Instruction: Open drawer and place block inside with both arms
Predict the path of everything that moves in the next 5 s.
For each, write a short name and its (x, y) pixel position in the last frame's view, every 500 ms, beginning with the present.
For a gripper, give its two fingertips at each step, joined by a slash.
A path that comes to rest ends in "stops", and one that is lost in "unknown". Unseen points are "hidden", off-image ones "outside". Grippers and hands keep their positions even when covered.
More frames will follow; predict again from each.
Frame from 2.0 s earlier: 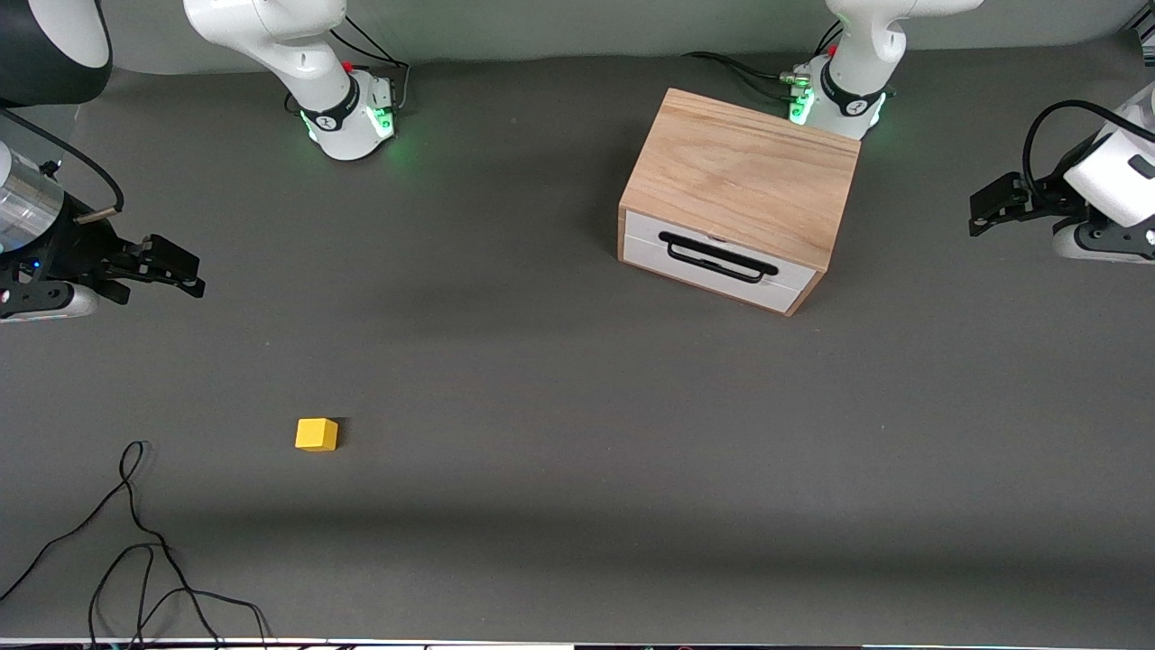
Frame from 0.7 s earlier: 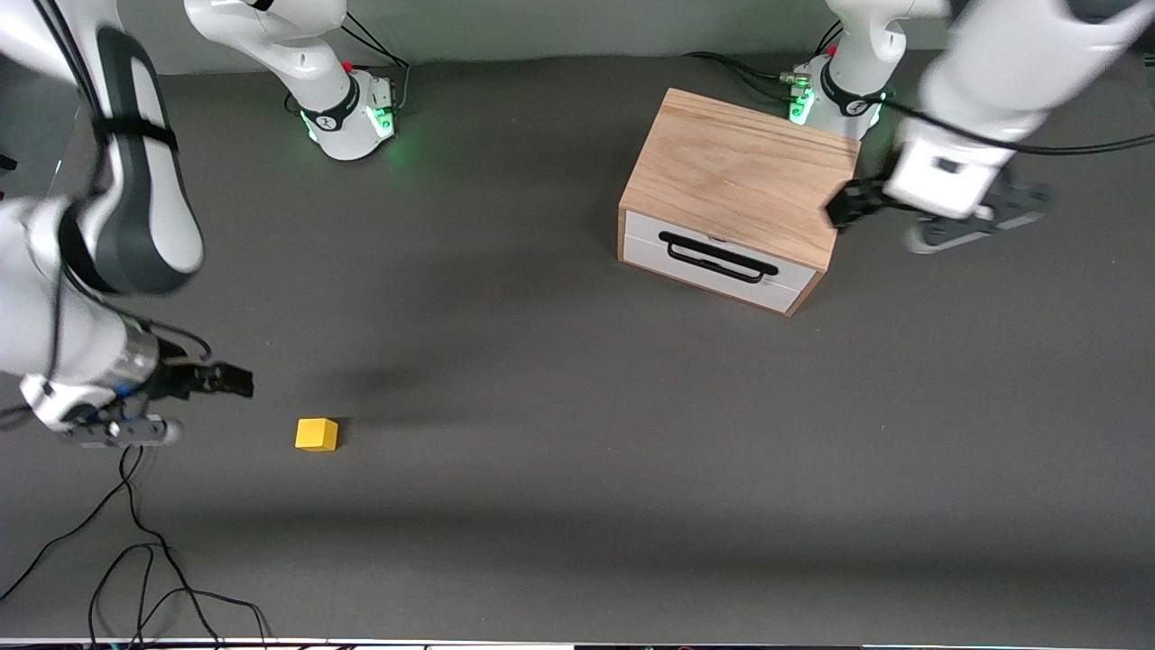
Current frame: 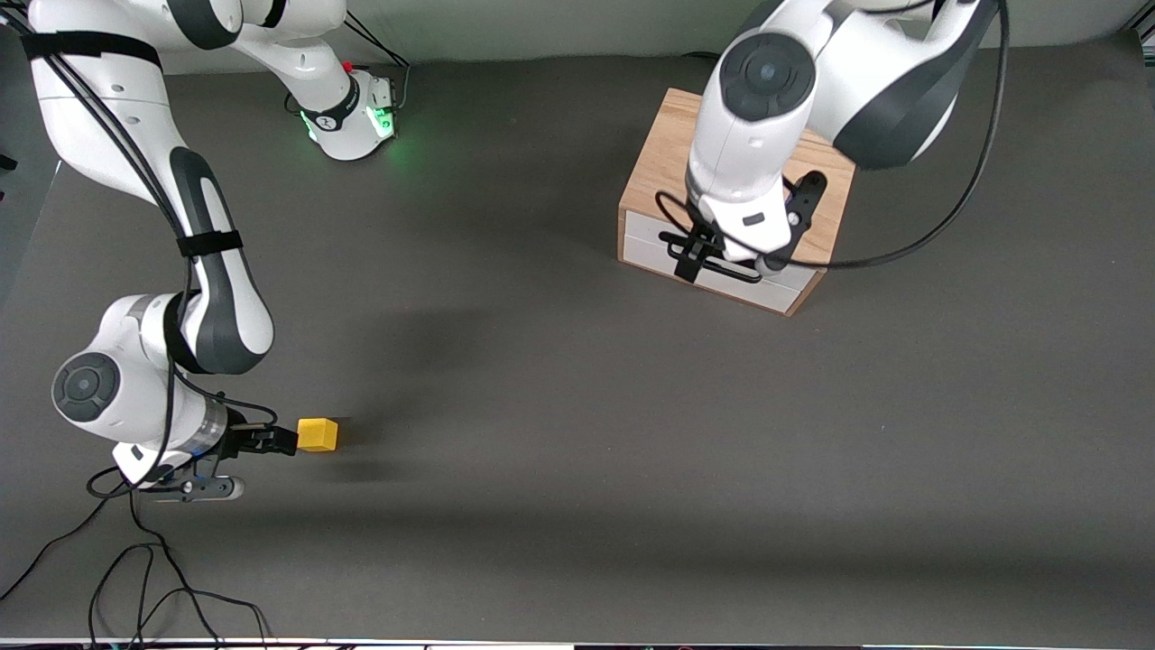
yellow block: (316, 433) (316, 433) (316, 433) (316, 433) (316, 433) (316, 434) (315, 435) (304, 437) (282, 440) (241, 442) (204, 425)
white-fronted wooden drawer with black handle: (720, 253) (720, 253) (720, 253) (720, 253) (720, 253) (720, 253) (719, 254) (716, 261) (712, 272) (709, 281) (707, 284)
robot's left gripper: (691, 269)/(720, 214) (703, 290)/(726, 236) (699, 305)/(721, 256) (697, 316)/(717, 269) (700, 314)/(718, 266) (700, 313)/(718, 266) (697, 318)/(715, 270) (694, 323)/(713, 276) (684, 348)/(703, 300) (681, 371)/(698, 322) (679, 375)/(697, 326)
robot's right gripper: (238, 451)/(290, 450) (257, 455)/(307, 453) (278, 461)/(326, 459) (288, 451)/(335, 449) (292, 447)/(338, 445) (289, 444)/(336, 441) (292, 442)/(335, 439) (302, 442)/(329, 440) (279, 445)/(308, 444) (222, 453)/(253, 451) (183, 433)/(218, 430)

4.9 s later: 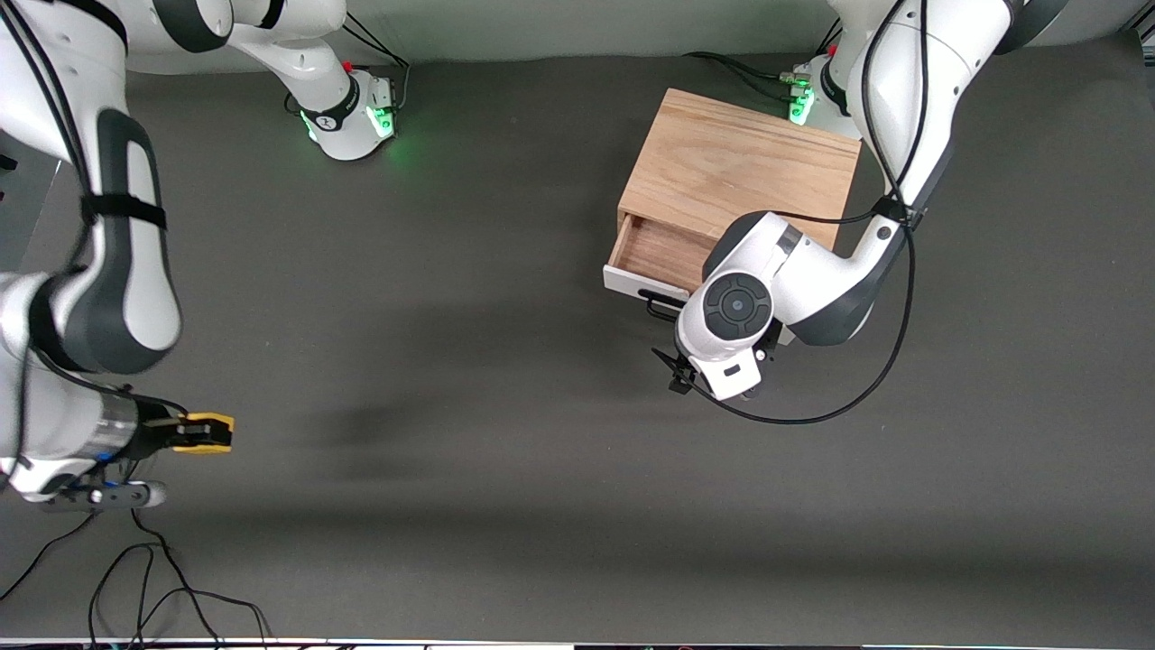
yellow block: (206, 433) (199, 393) (239, 363) (350, 337) (478, 316) (632, 280) (674, 253) (668, 266) stops
robot's left gripper: (680, 375)/(697, 326) (674, 379)/(693, 330) (664, 398)/(682, 350) (660, 411)/(678, 362) (773, 443)/(791, 386) (942, 396)/(987, 351) (1002, 312)/(1070, 297) (1002, 290)/(1078, 288) (998, 271)/(1076, 271) (994, 268)/(1075, 271) (983, 269)/(1063, 274)
robot's right gripper: (192, 440)/(226, 438) (165, 398)/(201, 395) (226, 373)/(262, 374) (332, 340)/(368, 348) (459, 322)/(494, 334) (618, 282)/(652, 290) (648, 260)/(679, 267) (642, 270)/(671, 278) (653, 275)/(682, 282) (645, 272)/(689, 283) (642, 273)/(696, 286)

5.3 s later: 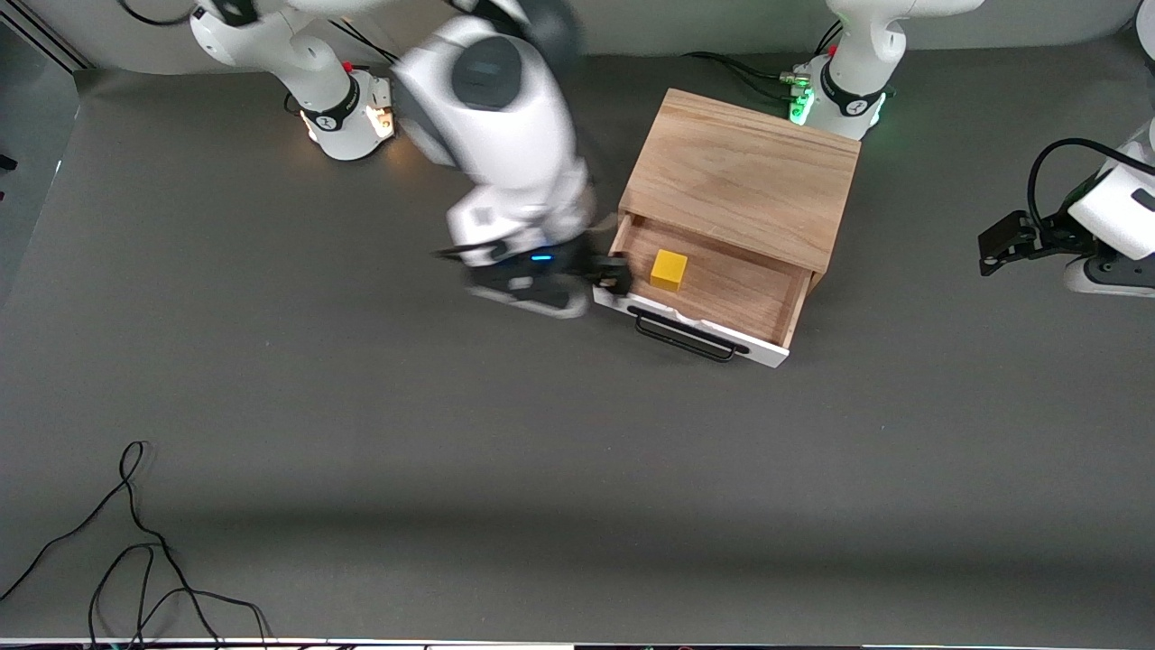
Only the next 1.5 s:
robot's right gripper: (556, 286)/(617, 302) (255, 324)/(317, 334) (79, 308)/(140, 319) (92, 291)/(158, 295)

